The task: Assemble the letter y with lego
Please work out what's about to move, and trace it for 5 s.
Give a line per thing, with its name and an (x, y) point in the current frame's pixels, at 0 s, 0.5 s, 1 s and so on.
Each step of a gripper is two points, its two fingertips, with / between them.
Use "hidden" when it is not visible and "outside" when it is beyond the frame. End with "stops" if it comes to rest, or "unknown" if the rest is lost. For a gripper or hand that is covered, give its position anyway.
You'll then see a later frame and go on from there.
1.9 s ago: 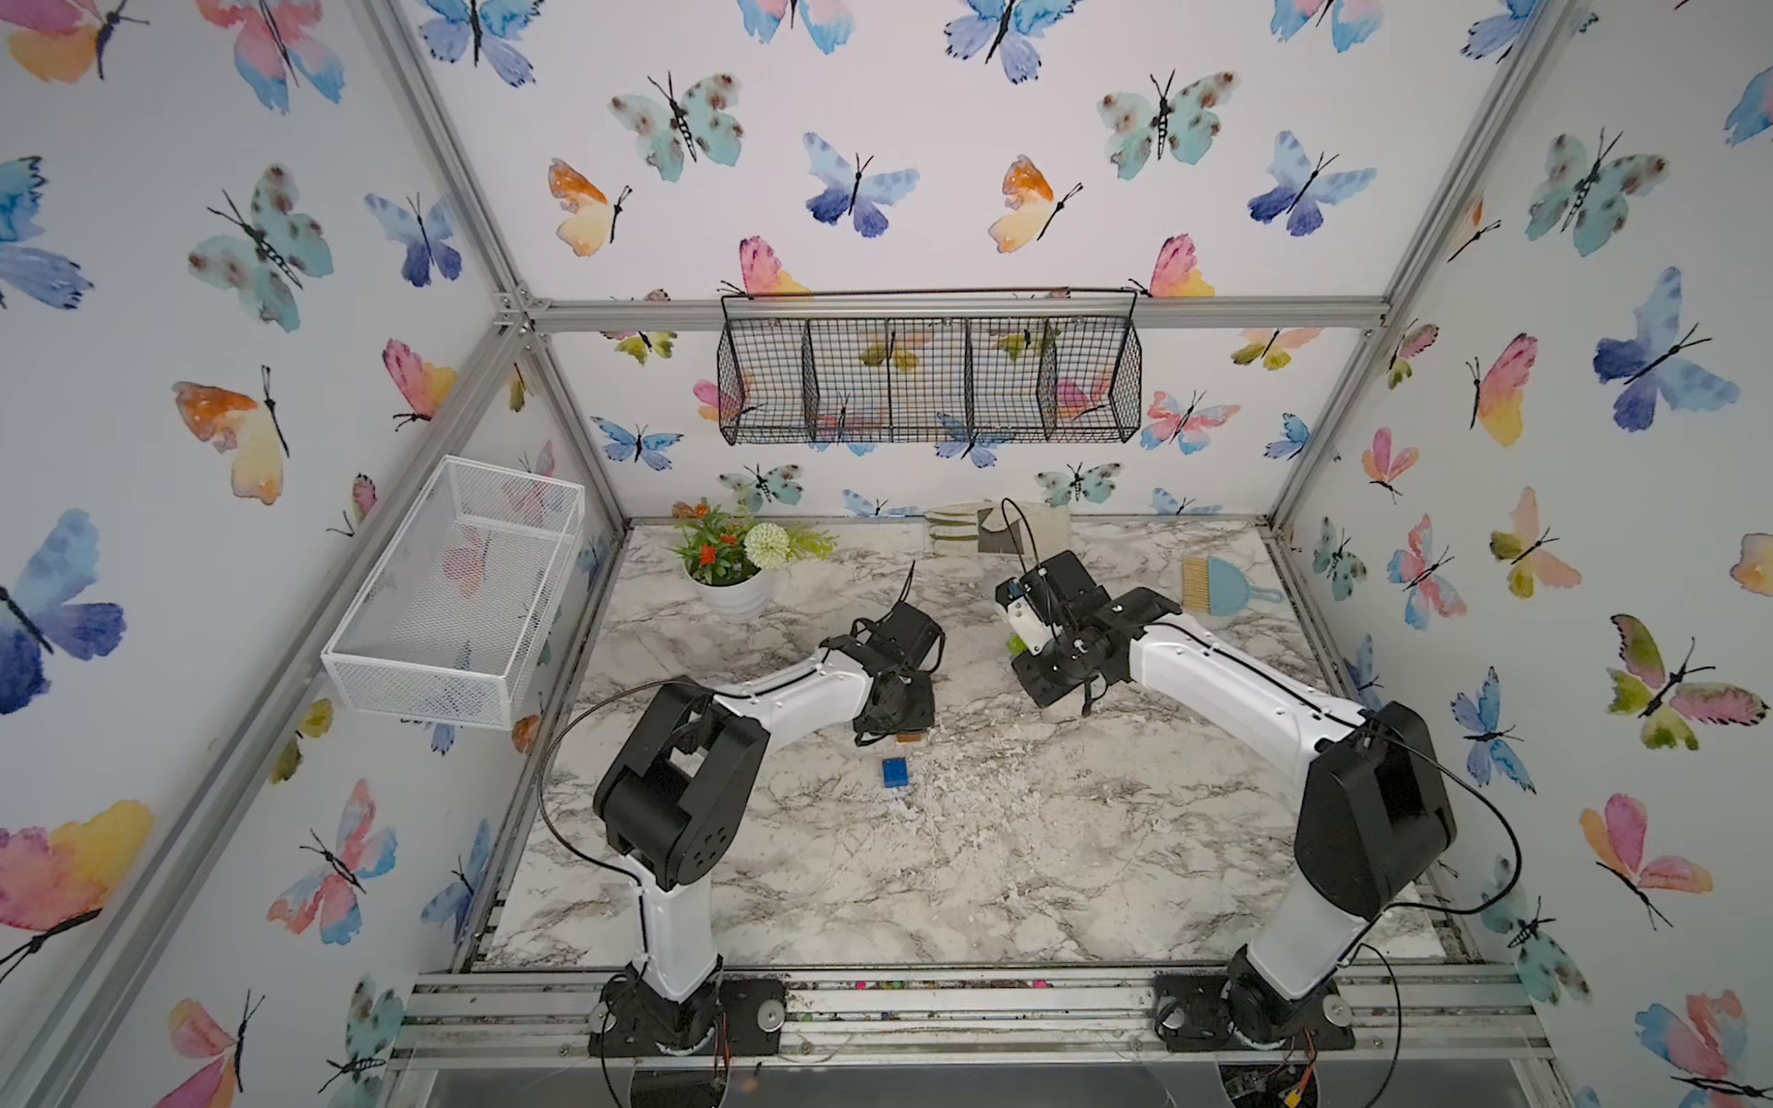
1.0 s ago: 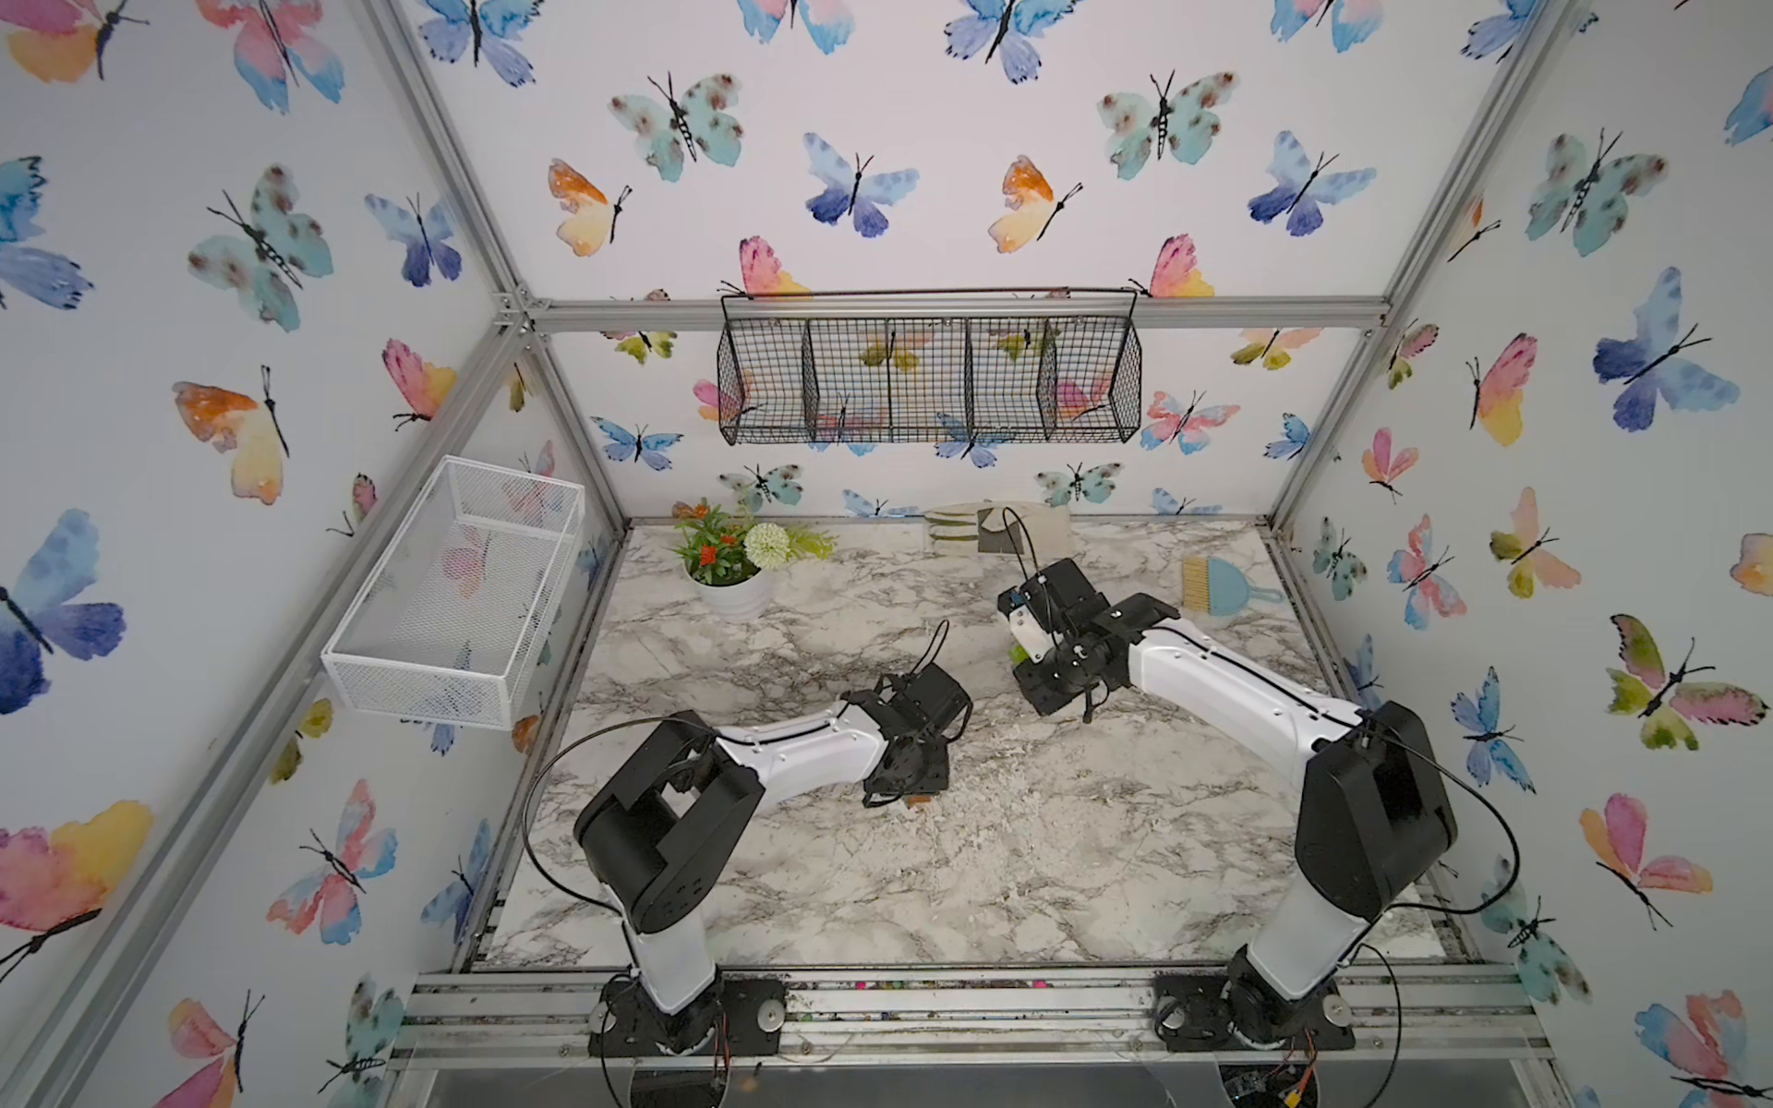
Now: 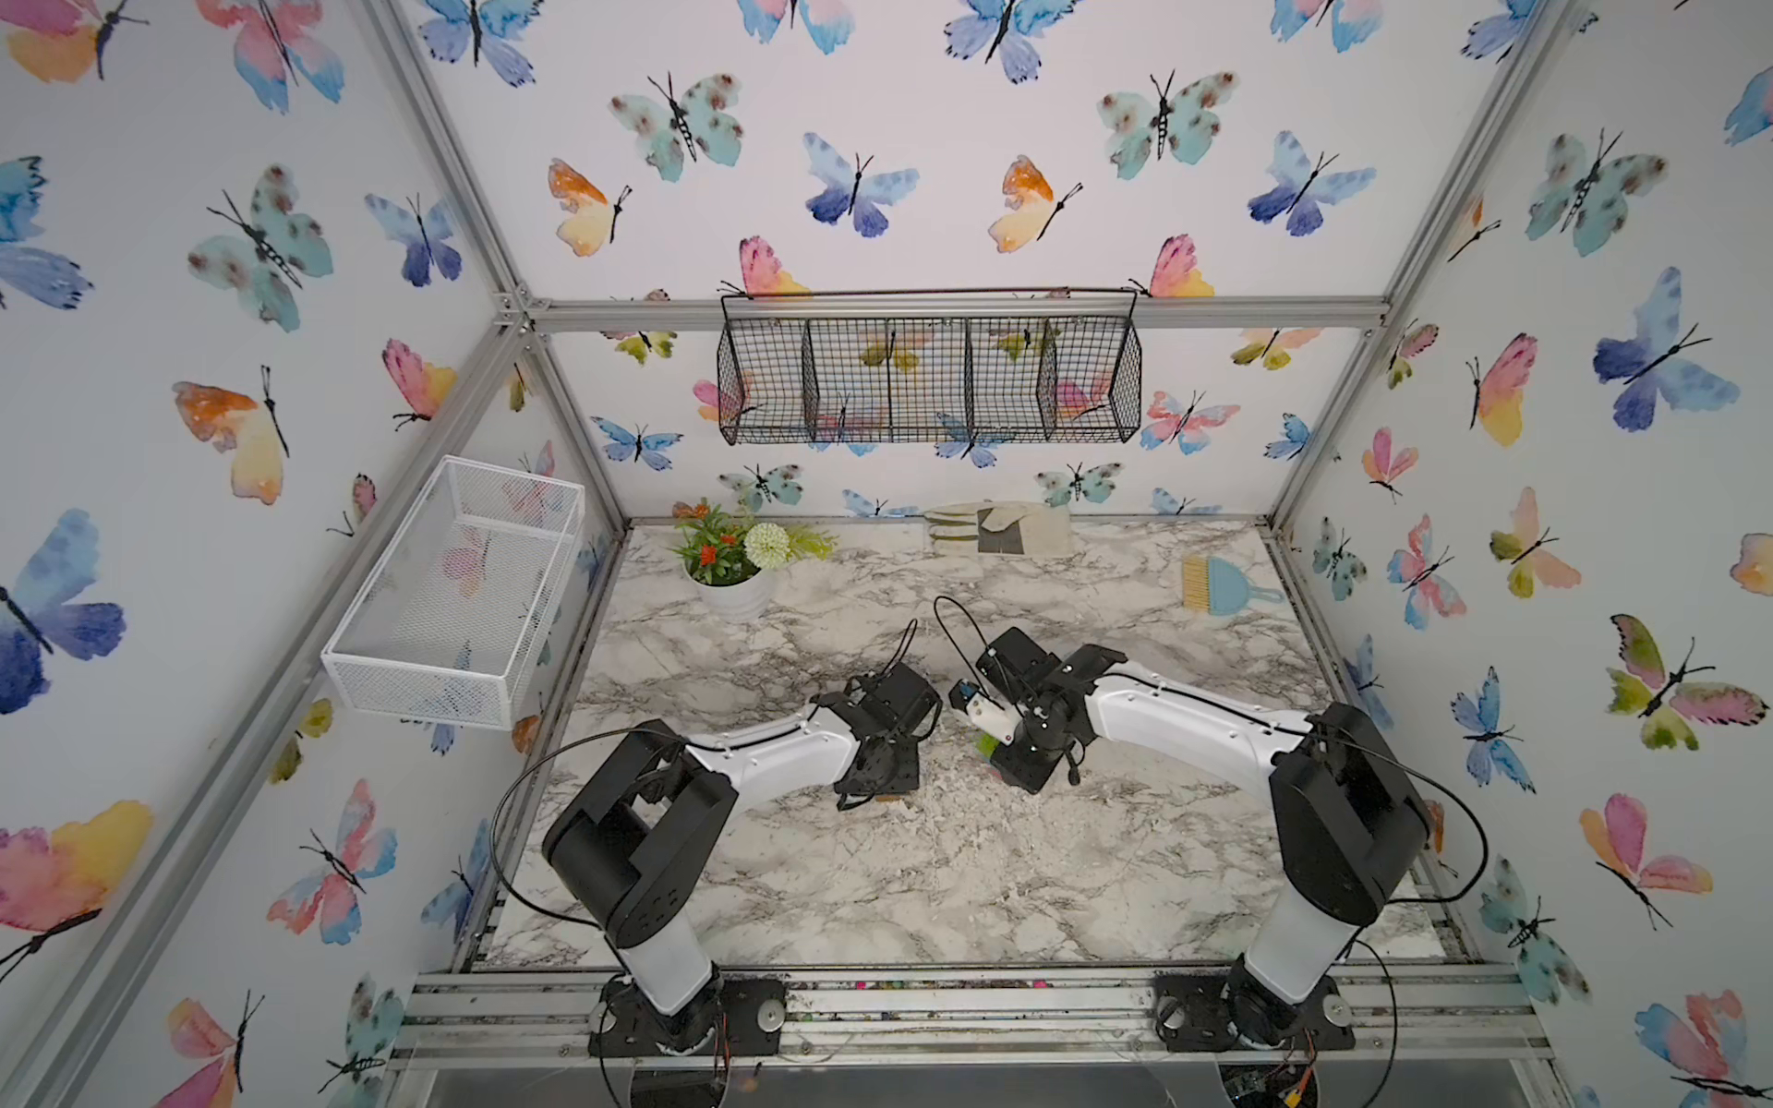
multicolored lego assembly: (1008, 756) (1014, 773) (1012, 771) (1011, 770) (1006, 765) (964, 767) (915, 784) stops
left gripper: (878, 792)/(909, 789) (878, 795)/(909, 792) (883, 800)/(923, 799) (885, 802)/(934, 801) (891, 766)/(928, 781) (843, 702)/(858, 743) (757, 689)/(782, 727) (764, 699)/(788, 737) stops
right gripper: (1000, 773)/(1022, 756) (1000, 784)/(1022, 767) (998, 782)/(1021, 766) (997, 781)/(1019, 765) (992, 776)/(1014, 759) (956, 781)/(971, 760) (915, 801)/(921, 773) stops

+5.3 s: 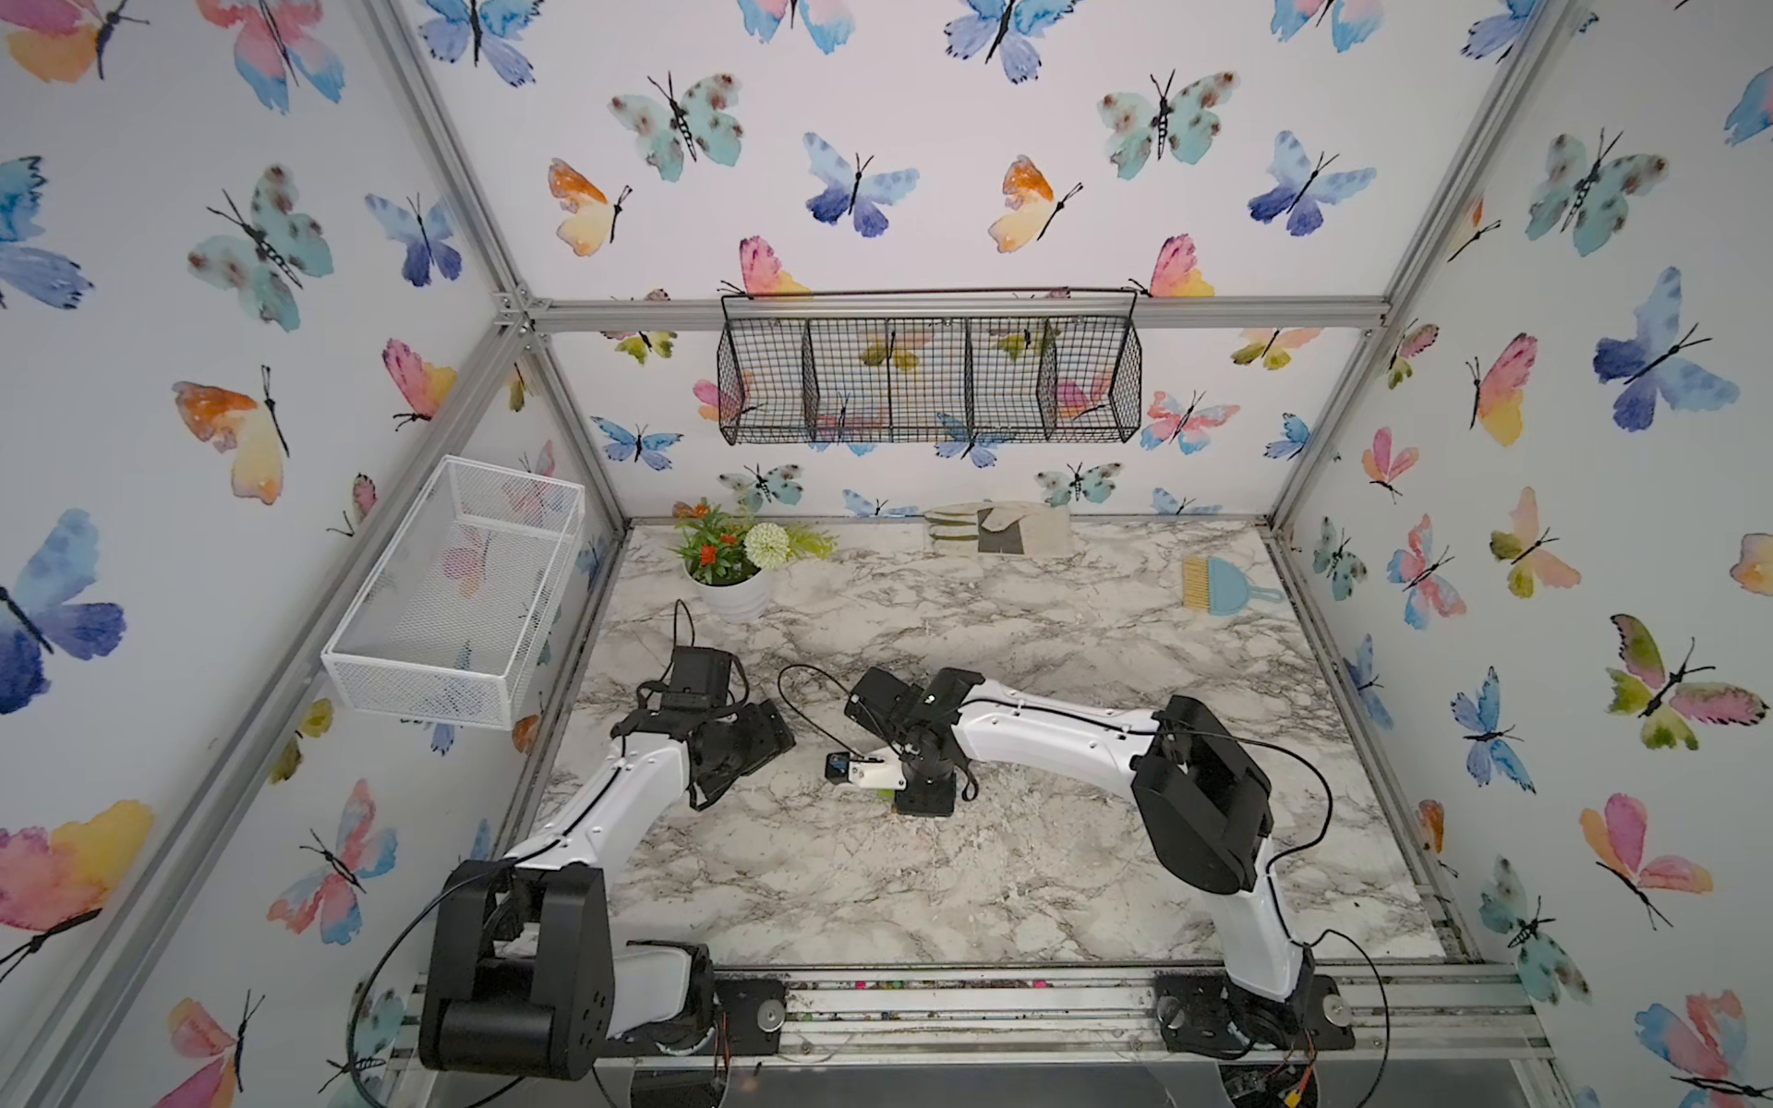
blue lego brick: hidden hidden hidden hidden hidden hidden hidden (862, 770) (891, 759) (909, 760) (911, 762)
multicolored lego assembly: (914, 792) (914, 790) (914, 788) (917, 784) (917, 781) (916, 781) (915, 780) (934, 755) (991, 690) (987, 700) (975, 712)
left gripper: (770, 704)/(795, 742) (772, 701)/(797, 740) (773, 701)/(798, 740) (773, 701)/(798, 740) (773, 701)/(798, 740) (773, 701)/(798, 740) (776, 701)/(800, 741) (807, 712)/(824, 751) (884, 740)/(884, 772) (904, 742)/(904, 776) (885, 729)/(889, 766)
right gripper: (914, 809)/(920, 781) (914, 807)/(920, 779) (911, 807)/(917, 780) (908, 806)/(913, 779) (902, 803)/(908, 776) (900, 803)/(905, 776) (898, 802)/(904, 774) (916, 776)/(924, 750) (966, 707)/(983, 685) (963, 717)/(979, 695) (954, 729)/(966, 706)

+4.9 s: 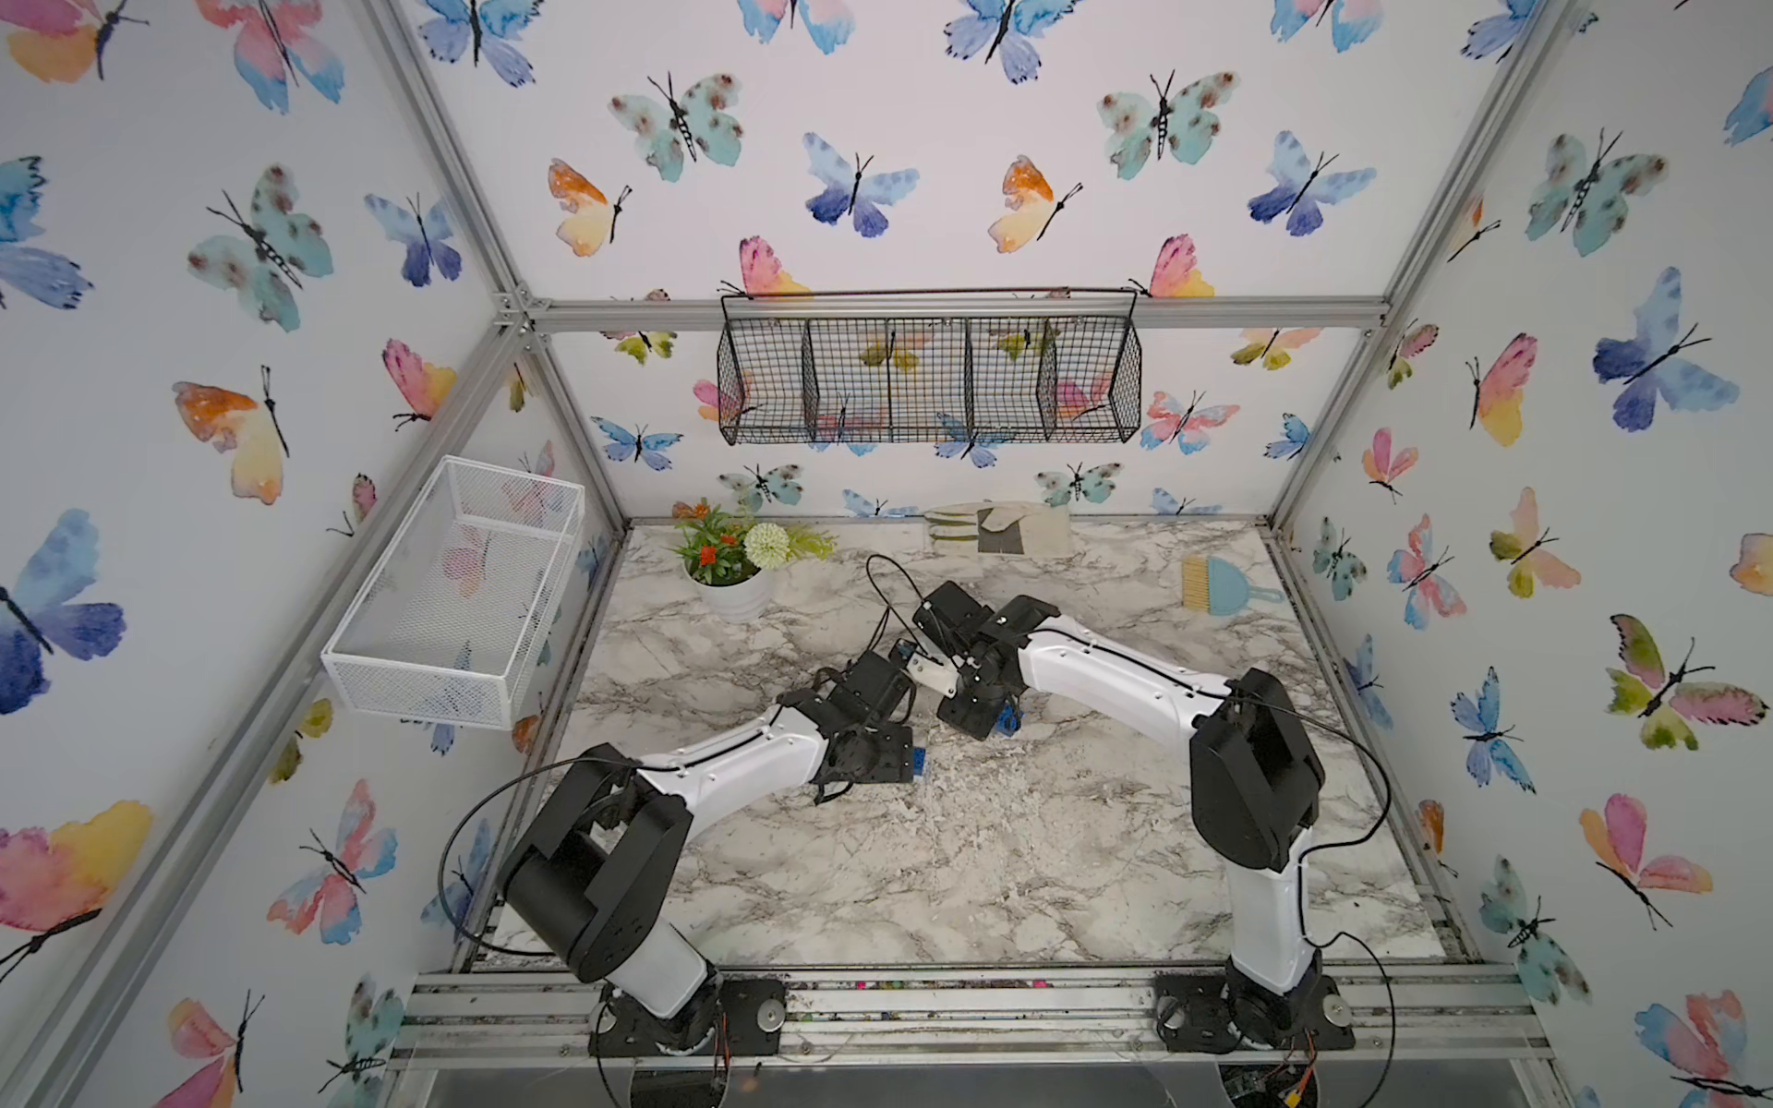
blue lego brick: (911, 762) (911, 762) (911, 762) (911, 762) (909, 764) (909, 765) (909, 765) (900, 774) (889, 795) stops
multicolored lego assembly: (981, 709) (953, 723) (947, 731) (942, 737) (937, 745) (934, 748) (933, 748) (933, 756) (941, 774) stops
left gripper: (909, 742)/(909, 778) (792, 673)/(809, 715) (760, 675)/(780, 715) (734, 676)/(756, 715) stops
right gripper: (958, 726)/(972, 704) (934, 742)/(942, 717) (929, 750)/(936, 724) (925, 756)/(931, 729) (920, 764)/(926, 736) (915, 767)/(920, 739) (911, 767)/(916, 740) (910, 777)/(916, 749) (914, 800)/(921, 772) stops

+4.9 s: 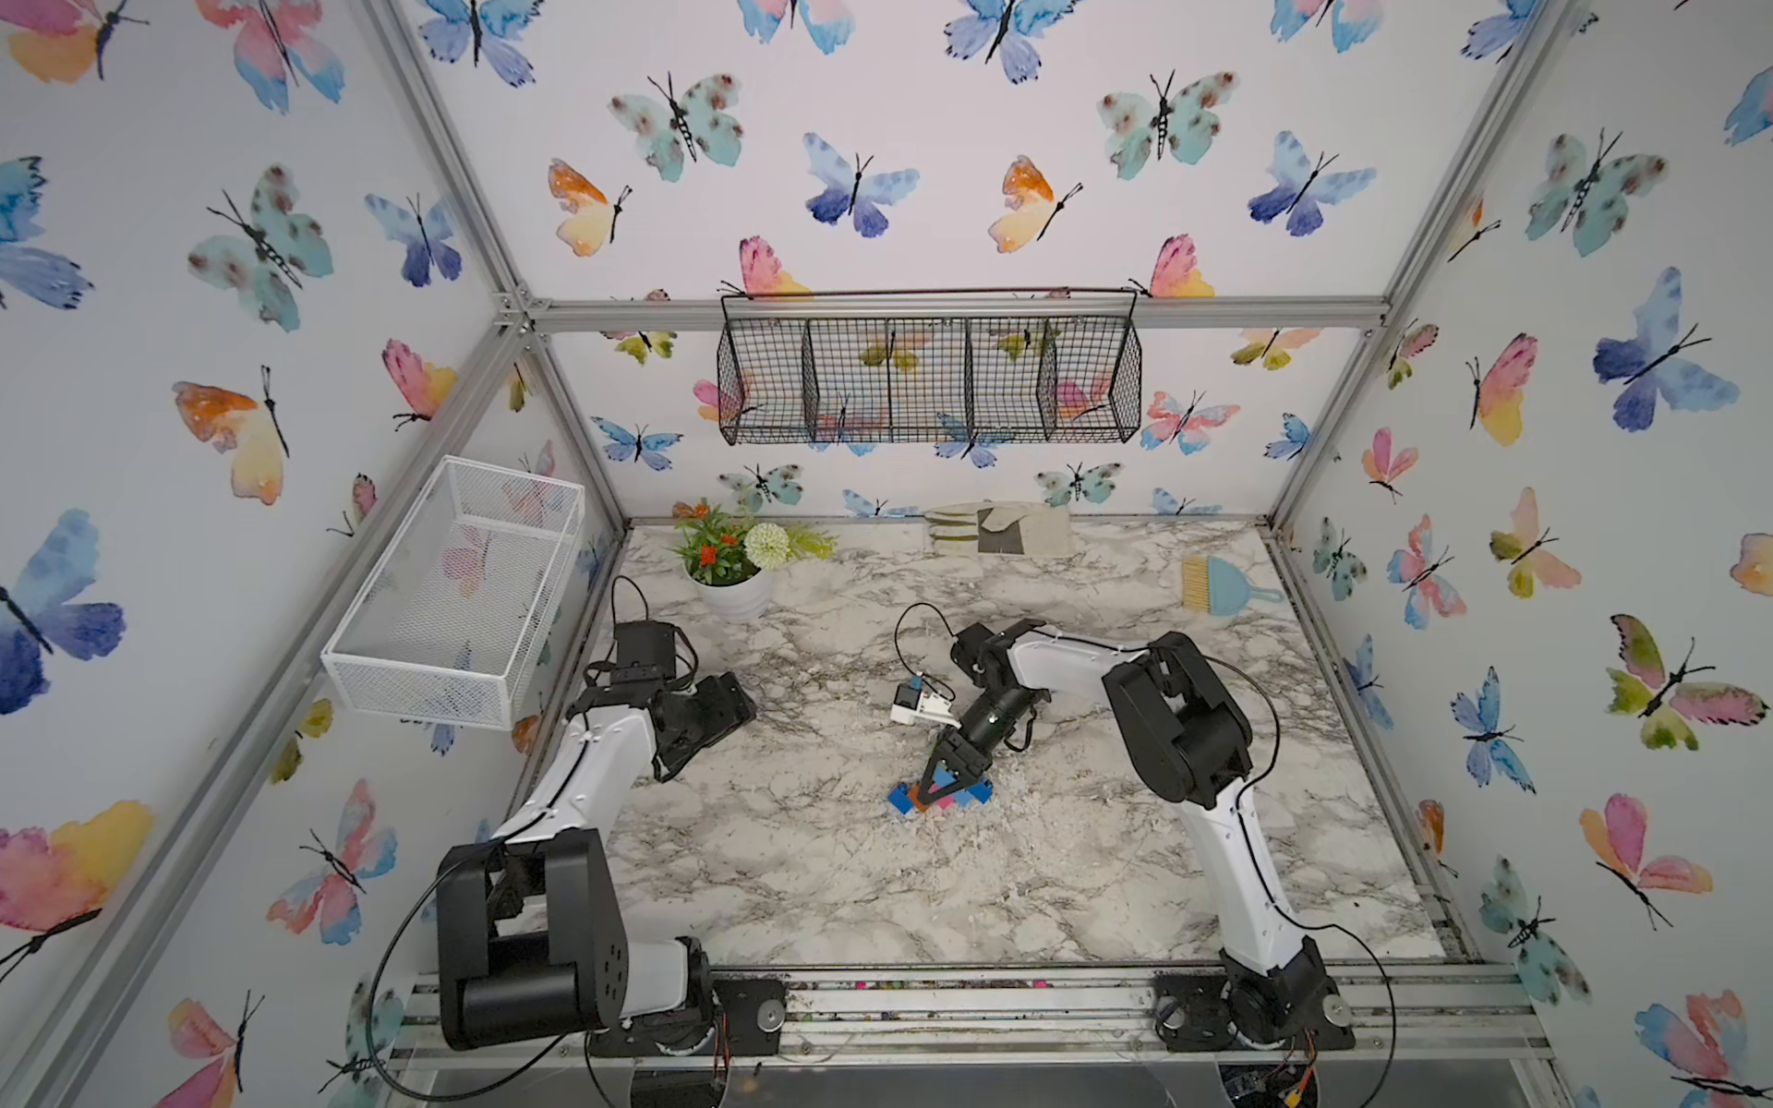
multicolored lego assembly: (953, 773) (946, 771) (945, 770) (945, 770) (940, 766) (928, 755) stops
left gripper: (734, 676)/(756, 715) (734, 676)/(756, 715) (734, 676)/(756, 715) (734, 676)/(756, 715) (734, 676)/(756, 715) (734, 676)/(756, 715) (742, 673)/(764, 715) (780, 638)/(797, 688) (680, 679)/(746, 676) (626, 681)/(711, 651) (629, 708)/(717, 679)
right gripper: (920, 806)/(922, 778) (913, 771)/(920, 748) (945, 785)/(946, 758) (970, 807)/(964, 779) (965, 807)/(955, 780) (960, 785)/(944, 751) (986, 744)/(967, 699) (1107, 678)/(1112, 631) (1129, 691)/(1142, 634) (1129, 700)/(1140, 641) (1137, 728)/(1145, 670)

